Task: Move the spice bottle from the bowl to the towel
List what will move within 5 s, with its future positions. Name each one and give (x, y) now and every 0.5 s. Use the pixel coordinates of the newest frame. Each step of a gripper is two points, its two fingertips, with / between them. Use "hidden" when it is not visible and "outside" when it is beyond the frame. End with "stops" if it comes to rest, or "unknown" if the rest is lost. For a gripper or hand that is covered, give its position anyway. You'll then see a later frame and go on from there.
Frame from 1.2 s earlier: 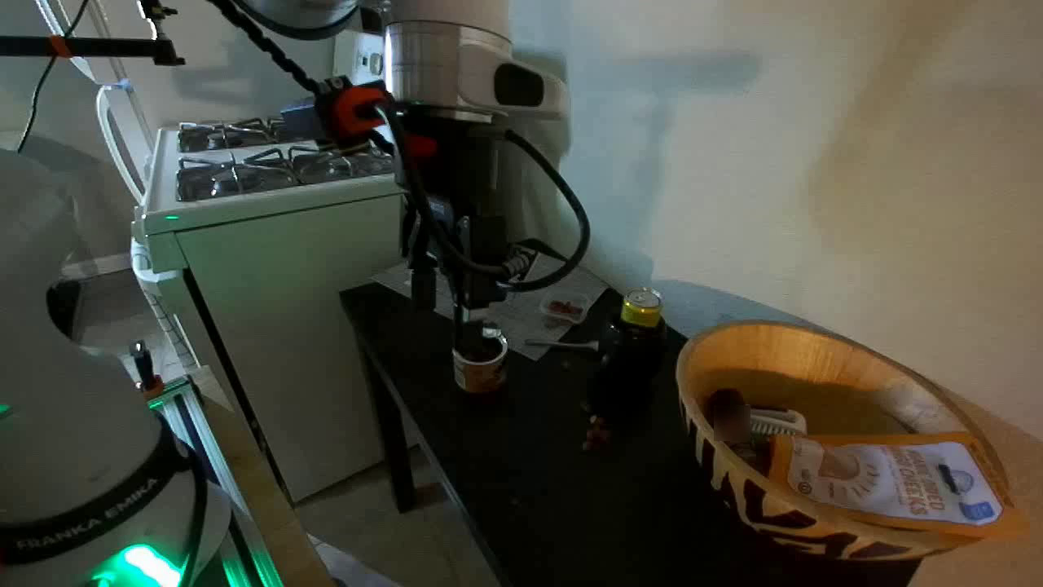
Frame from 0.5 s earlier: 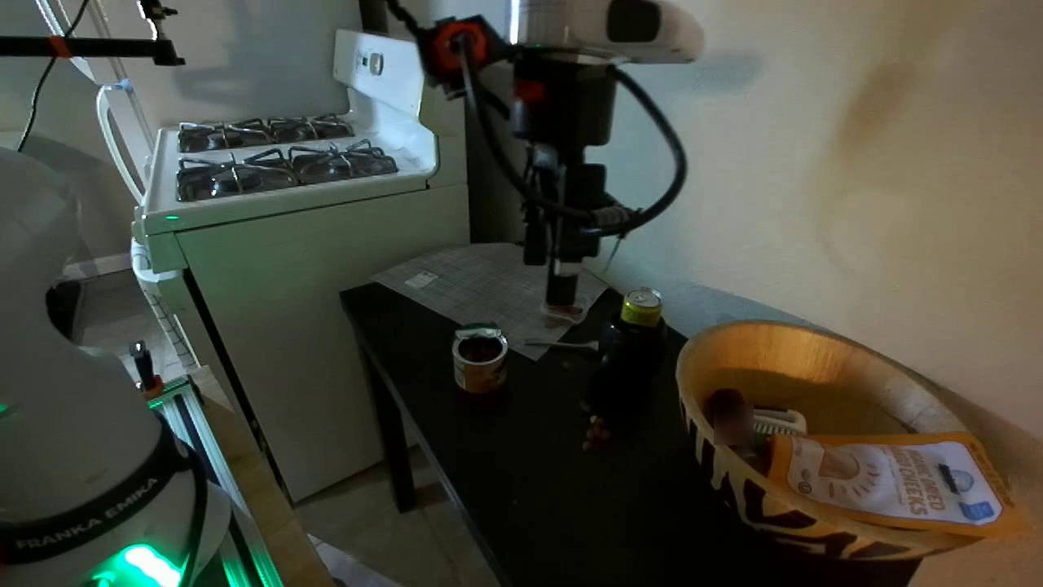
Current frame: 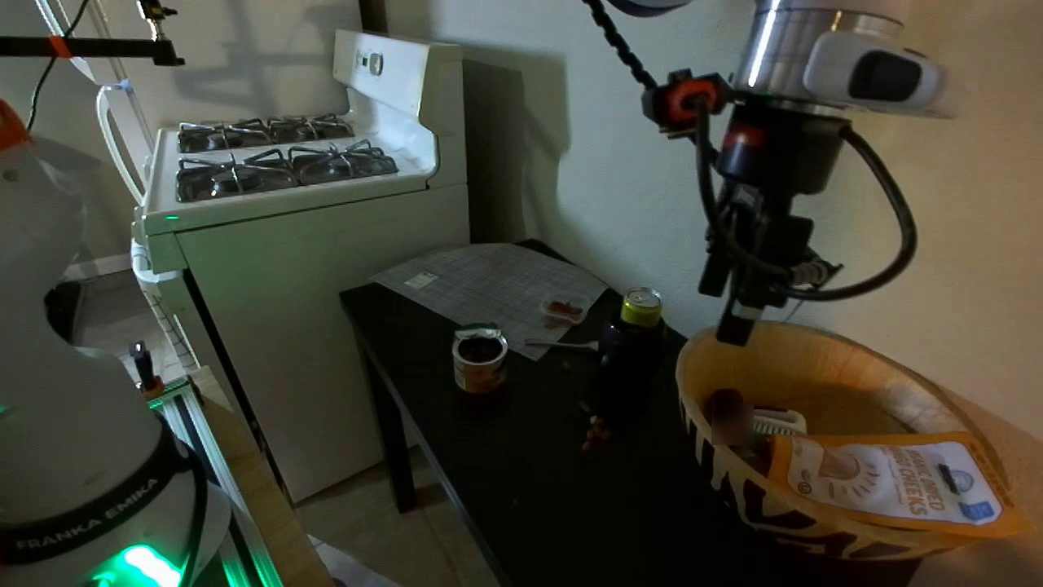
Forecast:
clear spice bottle with red label: (738, 432) (738, 432) (738, 432) (738, 432) (738, 432) (738, 432) (738, 432) (738, 433) (737, 432) (744, 420) (749, 350)
gripper: (730, 342)/(708, 297) (783, 382)/(772, 338) (722, 376)/(751, 349) (728, 408)/(780, 394) (749, 402)/(809, 389) (731, 393)/(794, 389) (708, 406)/(768, 407) (706, 418)/(765, 420) (707, 419)/(754, 420) (713, 413)/(741, 412) (748, 336)/(780, 328)

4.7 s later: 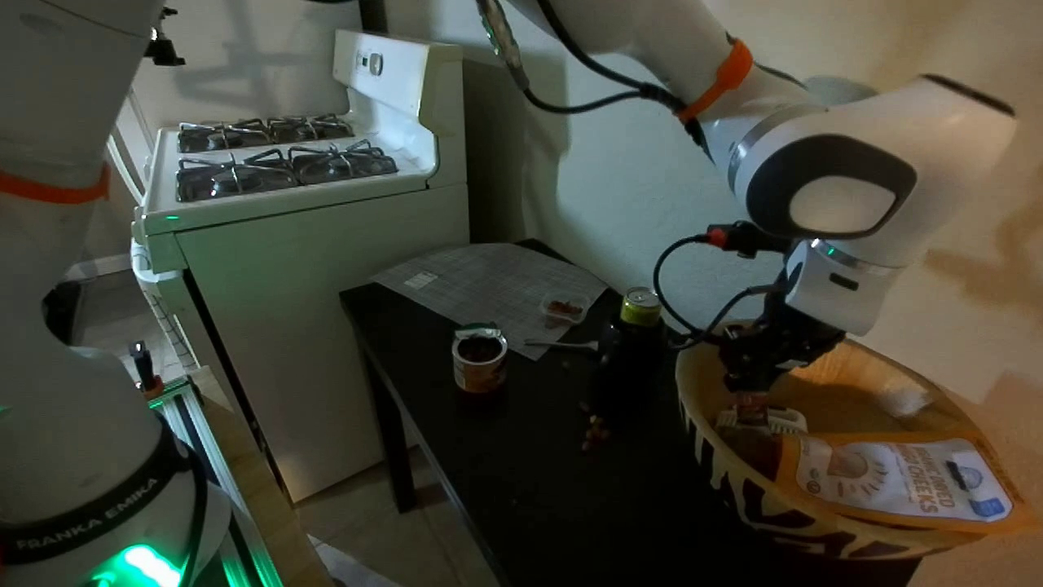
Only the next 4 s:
clear spice bottle with red label: (751, 409) (747, 298) (605, 200) (509, 213) (510, 209) (493, 219) (488, 230) (483, 240) (479, 249)
gripper: (729, 390)/(759, 387) (727, 278)/(761, 267) (586, 175)/(612, 160) (485, 196)/(504, 185) (493, 191)/(512, 181) (480, 201)/(499, 195) (481, 226)/(498, 220) (472, 236)/(487, 229) (473, 226)/(499, 212)

